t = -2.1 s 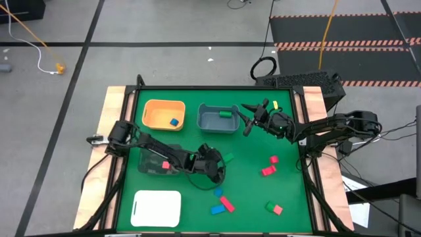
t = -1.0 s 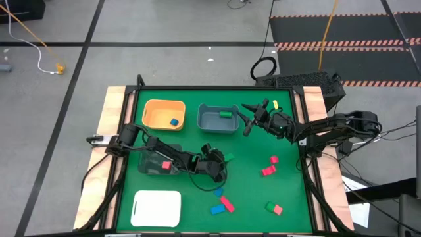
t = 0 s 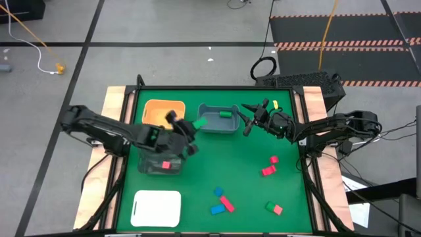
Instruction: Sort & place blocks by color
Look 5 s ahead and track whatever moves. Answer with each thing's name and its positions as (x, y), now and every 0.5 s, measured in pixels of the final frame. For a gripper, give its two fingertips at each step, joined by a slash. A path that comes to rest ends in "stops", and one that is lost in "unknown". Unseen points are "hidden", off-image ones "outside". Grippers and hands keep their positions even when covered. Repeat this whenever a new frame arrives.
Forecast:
green rectangular block: (199, 124) (176, 103) (173, 97) (202, 118) (217, 121) (216, 121) (212, 120) stops
robot's left gripper: (195, 122)/(199, 128) (169, 99)/(174, 105) (168, 94)/(173, 99) (203, 122)/(206, 128) (214, 119)/(218, 124) (214, 120)/(218, 125) (217, 120)/(222, 127) (212, 154)/(213, 162) (208, 177)/(208, 184) stops
robot's right gripper: (237, 110)/(241, 104) (237, 110)/(241, 104) (238, 105)/(242, 101) (238, 105)/(242, 101) (238, 105)/(242, 101) (238, 105)/(242, 101) (238, 105)/(242, 101) (238, 106)/(242, 101) (238, 106)/(242, 102) (235, 113)/(237, 109) (231, 140)/(232, 134)

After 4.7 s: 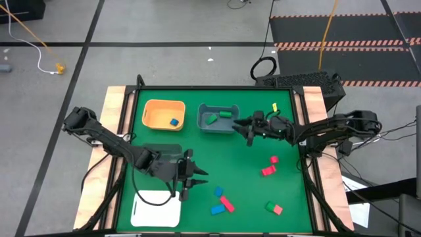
robot's right gripper: (232, 126)/(233, 121) (232, 148)/(232, 141) (228, 159)/(227, 151) (244, 172)/(244, 166) (250, 176)/(248, 169) (261, 182)/(258, 172) (263, 178)/(260, 168) (269, 176)/(266, 165) (264, 178)/(262, 167) stops

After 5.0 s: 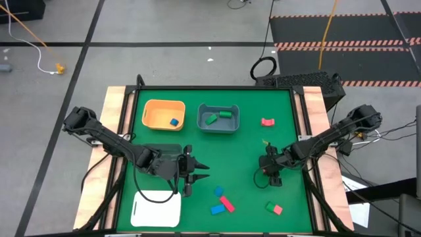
red arch block: (268, 170) (251, 167) (243, 154) (241, 156) (240, 155) (241, 153) (240, 153) (234, 154) (228, 156) (227, 157) (224, 163)
robot's left gripper: (210, 169)/(210, 175) (214, 159)/(215, 165) (218, 159)/(218, 165) (224, 157)/(224, 164) (224, 153)/(225, 162) (225, 142)/(228, 154) (229, 144)/(231, 157) (229, 147)/(231, 160) (229, 151)/(231, 160) (229, 154)/(230, 162) (228, 159)/(229, 166)
robot's right gripper: (263, 175)/(263, 171) (247, 170)/(245, 165) (240, 157)/(239, 151) (239, 158)/(238, 151) (237, 158)/(237, 151) (239, 157)/(238, 150) (238, 156)/(237, 149) (227, 159)/(227, 152) (225, 159)/(224, 153) (225, 164)/(223, 152) (243, 159)/(241, 146)

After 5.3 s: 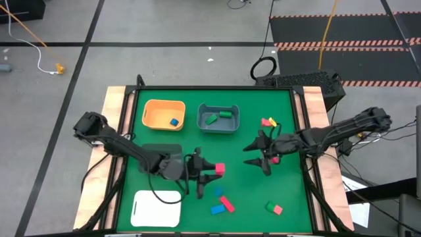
red arch block: (220, 169) (188, 190) (167, 206) (166, 209) stops
small red block: (274, 159) (274, 159) (274, 159) hidden (274, 159) (274, 159) hidden hidden hidden (242, 162) (235, 158)
robot's left gripper: (221, 169)/(222, 176) (186, 203)/(187, 208) (159, 207)/(162, 210) (164, 203)/(166, 205) (196, 190)/(197, 196) (199, 182)/(200, 190) (200, 181)/(200, 190) (200, 181)/(200, 190) (203, 172)/(204, 180) (206, 164)/(207, 173) (220, 155)/(222, 164)
robot's right gripper: (244, 162)/(243, 151) (241, 164)/(241, 155) (257, 162)/(261, 154) (266, 161)/(270, 152) (277, 160)/(278, 150) (274, 164)/(273, 154) (274, 164)/(274, 154) (274, 164)/(274, 156) (266, 165)/(267, 161) (240, 167)/(239, 162) (235, 161)/(233, 155)

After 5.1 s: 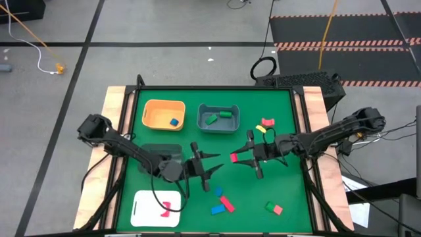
robot's left gripper: (221, 155)/(224, 164) (223, 159)/(225, 169) (224, 157)/(226, 166) (225, 163)/(227, 174) (225, 159)/(227, 174) (226, 149)/(230, 164) (229, 148)/(231, 163) (229, 147)/(231, 159) (229, 148)/(231, 158) (230, 153)/(231, 160) (230, 153)/(231, 160)

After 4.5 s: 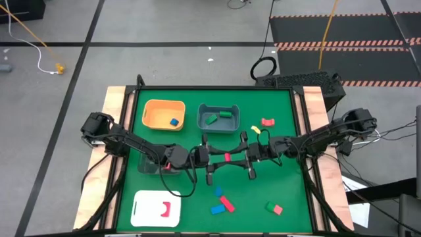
small red block: (228, 157) (228, 157) (219, 163) (186, 192) (167, 205) (166, 205) (170, 205) (175, 207) stops
robot's left gripper: (230, 153)/(231, 160) (230, 153)/(231, 160) (225, 158)/(226, 165) (185, 194)/(187, 198) (165, 212)/(168, 216) (159, 211)/(167, 217) (165, 212)/(171, 219) (185, 185)/(188, 192) (192, 178)/(193, 188) stops
robot's right gripper: (226, 162)/(225, 156) (228, 163)/(227, 155) (242, 144)/(245, 134) (247, 140)/(251, 132) (253, 129)/(259, 122) (257, 119)/(263, 113) (258, 120)/(263, 113) (262, 121)/(267, 113) (262, 121)/(265, 113) (260, 120)/(265, 112) (261, 121)/(266, 116)

